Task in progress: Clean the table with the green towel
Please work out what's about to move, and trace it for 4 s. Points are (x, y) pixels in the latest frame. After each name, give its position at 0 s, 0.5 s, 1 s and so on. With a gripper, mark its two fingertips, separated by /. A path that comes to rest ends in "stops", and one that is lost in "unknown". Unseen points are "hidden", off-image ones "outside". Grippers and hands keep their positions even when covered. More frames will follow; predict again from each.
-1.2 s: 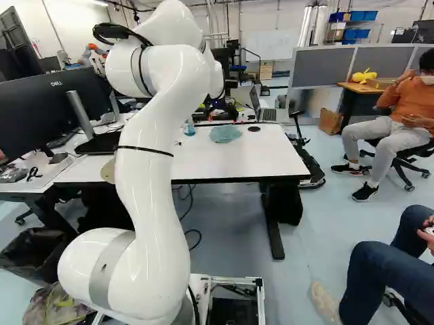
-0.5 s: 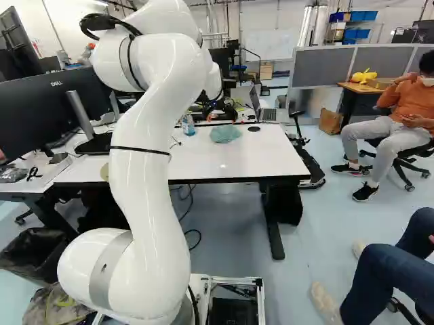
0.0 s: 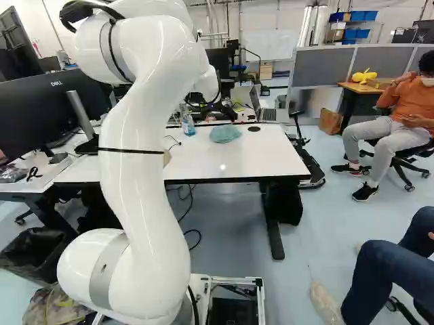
robot's right gripper: (212, 122)/(234, 124) (209, 124)/(232, 125) (205, 128)/(229, 129) (199, 134)/(225, 135) (193, 142)/(221, 143) (189, 149)/(218, 149) (186, 154)/(216, 154) stops

